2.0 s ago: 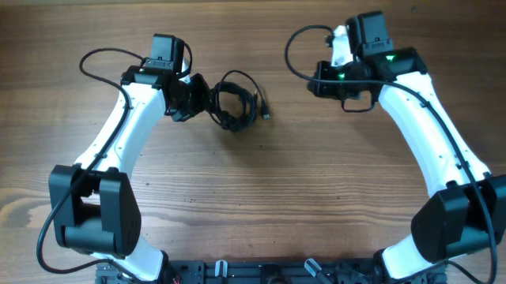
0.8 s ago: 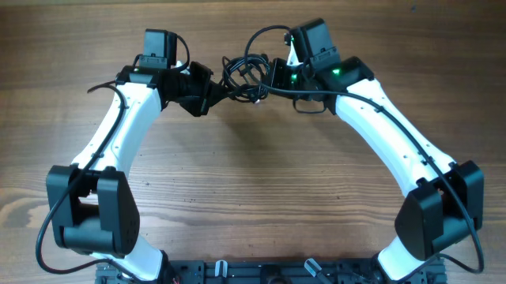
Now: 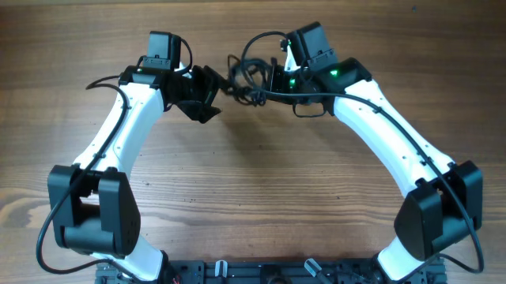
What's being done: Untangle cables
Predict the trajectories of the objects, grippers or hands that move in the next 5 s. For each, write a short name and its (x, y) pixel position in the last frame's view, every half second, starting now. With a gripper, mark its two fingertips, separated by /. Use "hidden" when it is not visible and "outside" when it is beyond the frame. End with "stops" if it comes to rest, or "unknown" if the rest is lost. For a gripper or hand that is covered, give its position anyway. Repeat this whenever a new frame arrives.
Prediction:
tangled black cable bundle: (249, 82) (275, 131) (280, 131) (283, 131) (287, 129) (280, 99) (235, 70) (242, 75) (250, 73) (252, 67) (247, 66)
robot's left gripper: (221, 109)/(233, 86) (226, 105)/(244, 88) (266, 106)/(287, 103) (271, 114)/(282, 118) (272, 118)/(280, 121) (278, 102)/(278, 102) (220, 75)/(221, 75) (228, 80)/(228, 80) (236, 77)/(236, 76) (235, 69)/(235, 69) (225, 67)/(225, 67)
robot's right gripper: (267, 90)/(267, 91) (272, 97)/(272, 97) (327, 80)/(339, 87) (326, 82)/(339, 89) (326, 82)/(340, 89) (322, 83)/(332, 88) (270, 64)/(281, 65) (255, 75)/(268, 77) (268, 81)/(269, 81) (275, 81)/(276, 81) (265, 52)/(279, 51)

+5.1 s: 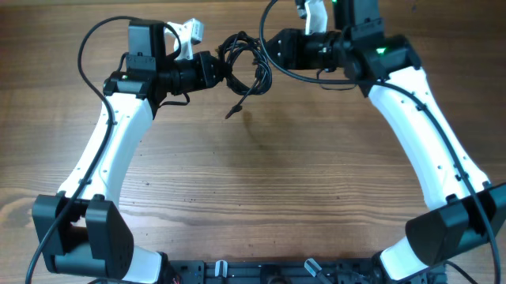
tangled black cable bundle: (246, 66) (265, 78) (277, 80) (271, 82) (261, 80) (254, 78) (251, 77) (250, 80) (253, 88) (255, 97) (251, 95)
robot's left gripper: (228, 68)/(229, 68) (248, 76)/(249, 76) (262, 81)/(262, 81) (266, 84)/(266, 84) (231, 83)/(231, 83) (222, 79)/(222, 79) (197, 71)/(198, 71) (234, 83)/(234, 83) (245, 88)/(246, 88) (244, 89)/(244, 89) (239, 80)/(239, 79)
robot's right gripper: (263, 50)/(276, 50) (255, 61)/(265, 66) (264, 58)/(275, 64) (272, 64)/(273, 64) (280, 70)/(280, 70) (307, 90)/(308, 90) (318, 75)/(318, 75) (249, 55)/(262, 46) (265, 77)/(277, 68) (254, 85)/(268, 75) (253, 84)/(258, 82)

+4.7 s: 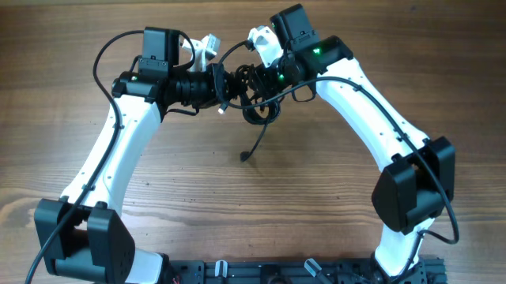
tangled black cable bundle: (256, 100) (247, 92) (237, 86) (233, 88) (252, 82) (250, 81) (243, 75) (236, 69) (221, 88) (229, 90) (225, 77)
robot's left gripper: (244, 87)/(244, 87) (227, 75)/(227, 75) (210, 85)/(211, 85) (232, 67)/(232, 67) (243, 68)/(243, 68) (242, 54)/(242, 53) (241, 44)/(241, 44) (231, 35)/(231, 35) (216, 58)/(216, 58) (221, 58)/(221, 58) (217, 41)/(217, 41)
robot's right gripper: (250, 85)/(264, 76) (251, 85)/(253, 85) (264, 56)/(264, 56) (281, 53)/(285, 53) (253, 64)/(262, 59) (241, 48)/(256, 42) (227, 56)/(237, 53) (253, 68)/(253, 68) (277, 73)/(277, 73) (218, 68)/(230, 59) (204, 56)/(214, 47)

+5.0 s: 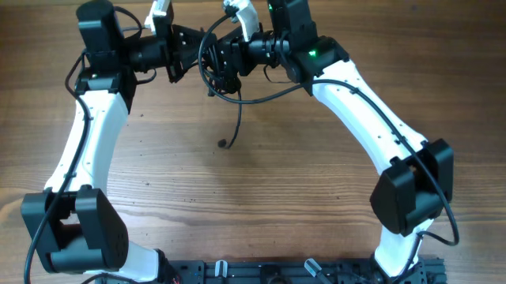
tangled black cable bundle: (225, 77) (222, 71) (236, 84) (259, 105) (280, 102) (275, 123) (261, 136) (262, 133) (266, 128) (261, 106) (262, 92)
robot's left gripper: (217, 41)/(217, 41) (212, 34)/(212, 34) (224, 57)/(224, 57) (217, 98)/(217, 98) (197, 114)/(205, 109) (209, 79)/(222, 76) (218, 78)/(235, 73) (244, 112)/(262, 113) (254, 126)/(254, 126) (240, 74)/(240, 74) (248, 73)/(248, 73)
robot's right gripper: (204, 56)/(214, 47) (197, 49)/(205, 45) (242, 62)/(242, 62) (288, 91)/(289, 91) (292, 73)/(292, 73) (278, 97)/(278, 97) (267, 100)/(288, 93) (280, 88)/(304, 87) (278, 88)/(301, 88) (244, 83)/(260, 84) (255, 69)/(260, 71)

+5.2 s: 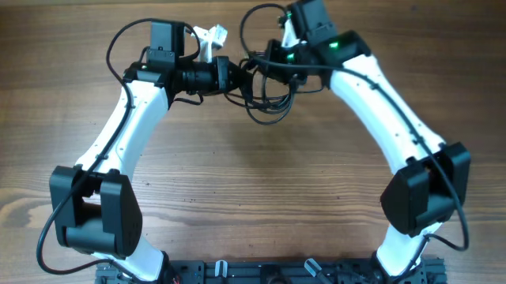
tangled black cable bundle: (265, 91) (266, 84) (260, 73) (255, 78) (254, 85) (251, 86) (247, 93) (227, 100) (234, 98) (246, 97) (248, 97)
robot's left gripper: (249, 77)/(249, 77) (233, 82)/(233, 82) (237, 58)/(237, 58) (232, 62)/(232, 62) (235, 66)/(235, 66) (236, 67)/(236, 66) (237, 72)/(237, 71) (180, 85)/(180, 84) (225, 78)/(225, 77) (231, 70)/(232, 70) (229, 69)/(229, 69)
robot's right gripper: (262, 68)/(263, 68) (316, 71)/(317, 72) (309, 79)/(320, 79) (248, 54)/(262, 42) (247, 75)/(261, 53) (244, 54)/(249, 46) (266, 71)/(268, 68) (318, 53)/(318, 53) (240, 77)/(250, 67) (241, 72)/(254, 57) (242, 66)/(243, 65)

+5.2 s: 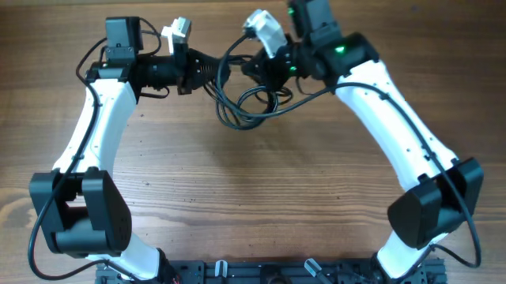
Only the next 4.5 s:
tangled black cable bundle: (248, 97) (251, 108) (257, 85) (261, 82) (259, 73) (238, 66) (232, 66) (236, 65) (238, 65) (250, 70)
robot's left gripper: (225, 67)/(225, 67) (199, 63)/(201, 61) (209, 71)/(214, 68) (226, 70)/(232, 68) (242, 65)/(242, 65) (222, 71)/(222, 70) (216, 66)/(216, 66) (217, 68)/(217, 68) (220, 69)/(220, 69) (225, 74)/(225, 74)
robot's right gripper: (247, 69)/(248, 68) (253, 85)/(253, 84) (257, 62)/(258, 61) (262, 58)/(263, 58) (255, 59)/(255, 58) (316, 44)/(317, 44) (282, 45)/(293, 43) (257, 66)/(271, 68) (272, 46)/(287, 45) (287, 28)/(288, 28)

